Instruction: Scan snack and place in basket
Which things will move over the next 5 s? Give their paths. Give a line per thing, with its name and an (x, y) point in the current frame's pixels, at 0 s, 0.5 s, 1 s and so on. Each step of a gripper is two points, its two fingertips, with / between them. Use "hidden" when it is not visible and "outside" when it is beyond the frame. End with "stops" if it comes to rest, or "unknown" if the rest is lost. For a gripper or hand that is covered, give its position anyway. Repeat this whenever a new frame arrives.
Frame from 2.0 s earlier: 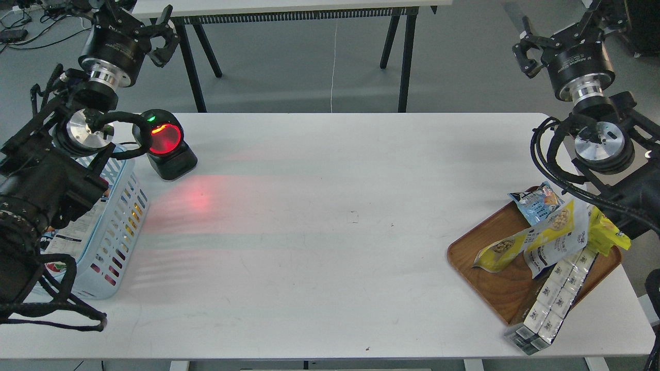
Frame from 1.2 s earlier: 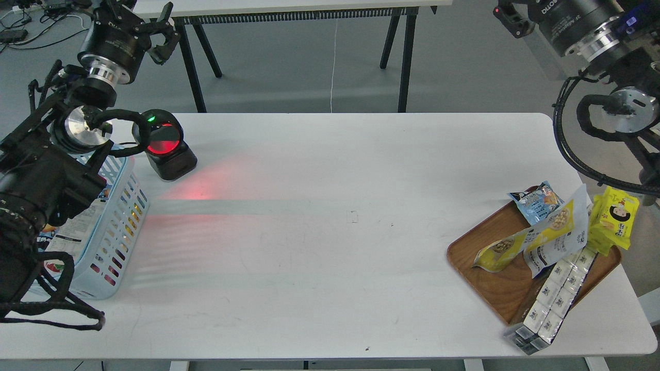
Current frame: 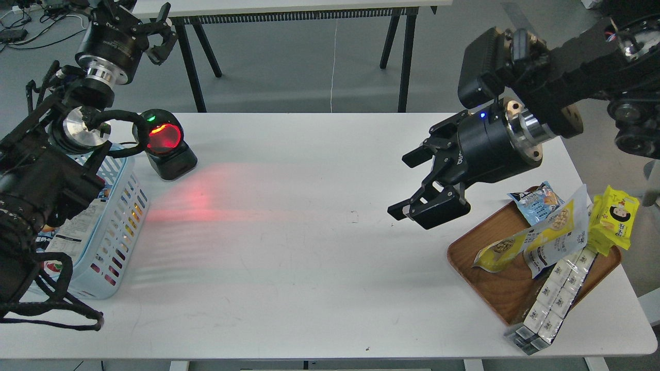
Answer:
yellow and white snack pouch: (509, 249) (509, 249) (509, 249) (509, 249) (508, 249) (500, 240) (464, 208) (392, 176) (327, 187) (318, 203) (338, 204)
robot's right gripper: (402, 217)/(414, 170) (480, 248)/(475, 199) (527, 267)/(522, 224) (532, 244)/(531, 219) (526, 239)/(525, 227) (519, 231)/(519, 231) (487, 198)/(487, 198) (410, 162)/(410, 162) (345, 174)/(345, 174) (332, 189)/(332, 188) (334, 188)/(334, 186)

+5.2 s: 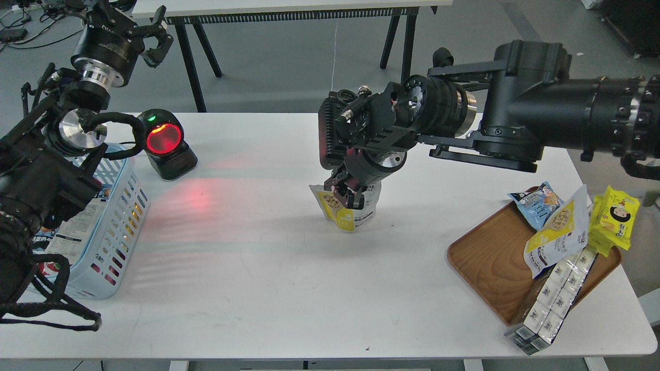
yellow and white snack pouch: (346, 204) (342, 206) (342, 206) (342, 206) (342, 206) (342, 206) (342, 206) (343, 206) (344, 204) (349, 208) (320, 206)
robot's left gripper: outside/(170, 16) outside/(164, 15) outside/(160, 7) outside outside (401, 116)/(370, 86) (383, 202)/(367, 159) (350, 199)/(338, 174) (346, 189)/(342, 181) (345, 188)/(345, 188) (340, 186)/(340, 186)
robot's right gripper: (334, 188)/(334, 186) (327, 191)/(327, 169) (323, 123)/(342, 80) (368, 73)/(396, 61) (445, 11)/(455, 44) outside (547, 20)/(499, 54) (542, 31)/(495, 64) (545, 30)/(497, 63) (549, 28)/(501, 61) (551, 25)/(503, 58)

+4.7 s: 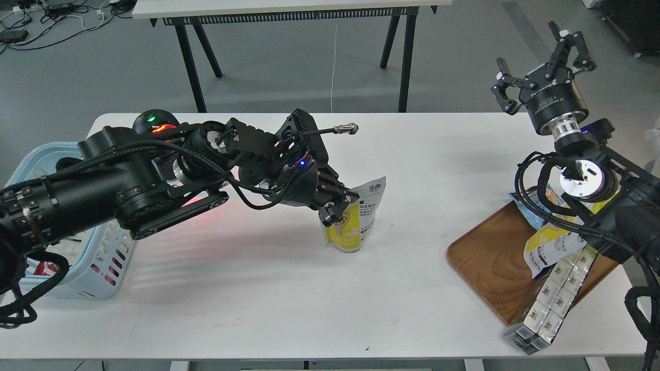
yellow and white snack pouch: (353, 214) (289, 198) (227, 183) (220, 179) (219, 177) (217, 174) (217, 163) (220, 146) (241, 150) (188, 128) (86, 108)
robot's left gripper: (353, 197)/(353, 197) (297, 172)/(297, 172) (224, 163)/(224, 163) (209, 157)/(209, 157) (211, 155)/(211, 155) (215, 156)/(215, 156) (215, 145)/(215, 145) (215, 123)/(215, 123) (228, 127)/(228, 127) (197, 102)/(197, 102) (63, 84)/(63, 84)

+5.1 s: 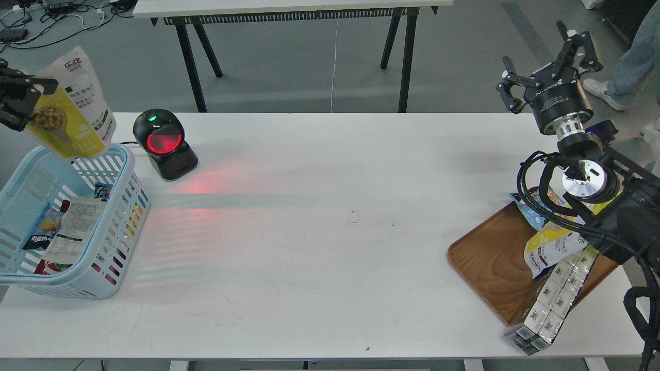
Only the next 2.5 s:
yellow and white snack pouch: (70, 107) (45, 179) (78, 200) (82, 196) stops
robot's left gripper: (48, 86)/(48, 86) (31, 157)/(31, 157) (61, 167)/(48, 157) (104, 86)/(71, 87) outside outside
robot's right gripper: (558, 26)/(508, 58) (558, 26)/(508, 58) (558, 26)/(508, 58) (560, 22)/(510, 55) outside/(529, 5) outside/(526, 10)

